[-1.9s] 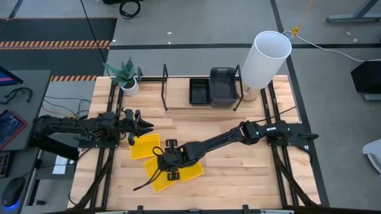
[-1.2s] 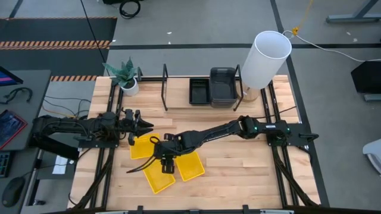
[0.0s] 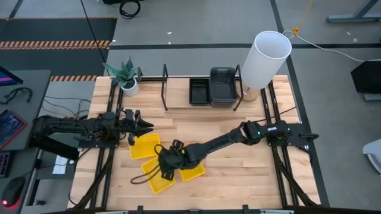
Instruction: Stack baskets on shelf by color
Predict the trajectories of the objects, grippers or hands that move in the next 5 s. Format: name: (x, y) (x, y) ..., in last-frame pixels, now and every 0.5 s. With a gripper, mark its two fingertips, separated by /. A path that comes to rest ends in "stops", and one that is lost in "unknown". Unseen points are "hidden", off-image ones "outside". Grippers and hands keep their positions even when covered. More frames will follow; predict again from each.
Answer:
yellow plastic basket: (158, 174) (159, 174) (169, 170) (173, 168) (177, 161) (188, 156) (199, 150) (205, 148) (206, 149) (204, 155) (204, 155)
yellow plastic basket: (189, 165) (189, 165) (199, 158) (202, 156) (204, 153) (207, 153) (210, 152) (210, 152) (209, 153) (206, 155) (206, 155)
robot's right gripper: (163, 165)/(167, 155) (164, 162)/(166, 156) (165, 157)/(165, 157) (167, 156)/(167, 156) (170, 151)/(170, 151) (182, 141)/(182, 141) (194, 141)/(194, 141) (203, 137)/(203, 137) (206, 139)/(206, 139) (206, 142)/(208, 141) (205, 141)/(209, 136)

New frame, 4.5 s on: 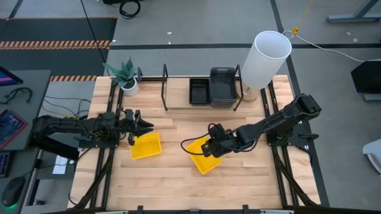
robot's left gripper: (154, 126)/(154, 129) (154, 126)/(154, 129) (154, 126)/(154, 129) (154, 126)/(154, 129) (154, 126)/(154, 129) (154, 126)/(154, 129) (154, 125)/(154, 128) (149, 136)/(149, 138) (146, 143)/(148, 145) (146, 139)/(148, 143) (145, 131)/(147, 137)
robot's right gripper: (206, 142)/(208, 141) (205, 141)/(209, 136) (194, 148)/(195, 140) (193, 148)/(193, 140) (183, 140)/(184, 132) (173, 146)/(173, 137) (172, 139)/(172, 130) (182, 126)/(182, 118) (189, 118)/(189, 110) (200, 114)/(200, 105) (202, 116)/(202, 108)

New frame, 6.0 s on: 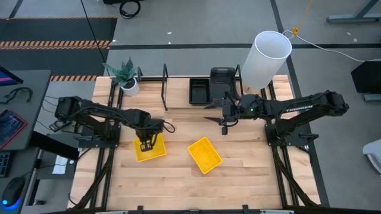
yellow plastic basket: (205, 155) (205, 155) (205, 155) (203, 155) (200, 156) (197, 156) (195, 159) (193, 161) (193, 161) (193, 161) (190, 150)
yellow plastic basket: (205, 156) (205, 156) (205, 156) (203, 156) (200, 156) (197, 156) (195, 159) (193, 161) (193, 161) (193, 161) (190, 150)
yellow plastic basket: (150, 147) (177, 148) (199, 153) (201, 154) (198, 155) (196, 155) (195, 158) (193, 160) (193, 160) (193, 160) (190, 150)
robot's left gripper: (148, 139)/(148, 139) (176, 136)/(176, 136) (200, 140)/(200, 140) (205, 142)/(205, 142) (201, 144)/(201, 144) (201, 142)/(198, 147) (196, 145)/(196, 145) (193, 148)/(193, 149) (194, 143)/(192, 150) (186, 152)/(186, 157) (182, 137)/(181, 141)
robot's right gripper: (203, 118)/(203, 109) (216, 117)/(216, 108) (228, 119)/(227, 110) (232, 120)/(231, 111) (231, 120)/(231, 112) stops

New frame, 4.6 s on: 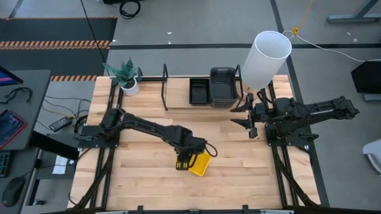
yellow plastic basket: (193, 160) (188, 147) (186, 142) (185, 141) (183, 140) (182, 130) (179, 106) (178, 95) stops
yellow plastic basket: (193, 160) (188, 147) (186, 142) (185, 141) (183, 140) (182, 130) (179, 107) (178, 95) stops
yellow plastic basket: (193, 160) (188, 146) (186, 141) (185, 140) (183, 139) (182, 129) (179, 106) (178, 94) stops
robot's left gripper: (186, 153)/(186, 158) (182, 130)/(181, 134) (185, 129)/(185, 133) (175, 127)/(178, 134) (171, 131)/(172, 135) (177, 117)/(177, 118) (177, 91)/(177, 92) (176, 79)/(176, 80) (174, 81)/(174, 81) (175, 77)/(175, 81) (189, 77)/(189, 81)

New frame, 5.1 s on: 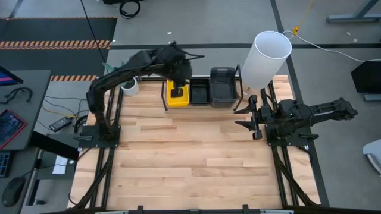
robot's left gripper: (189, 80)/(189, 84) (189, 110)/(189, 112) (177, 119)/(177, 120) (161, 129)/(160, 129) (152, 133)/(152, 133) (151, 134)/(151, 135) (140, 132)/(140, 133) (146, 136)/(146, 137) stops
robot's right gripper: (234, 122)/(233, 113) (247, 116)/(246, 109) (247, 116)/(247, 110) (240, 116)/(240, 111) stops

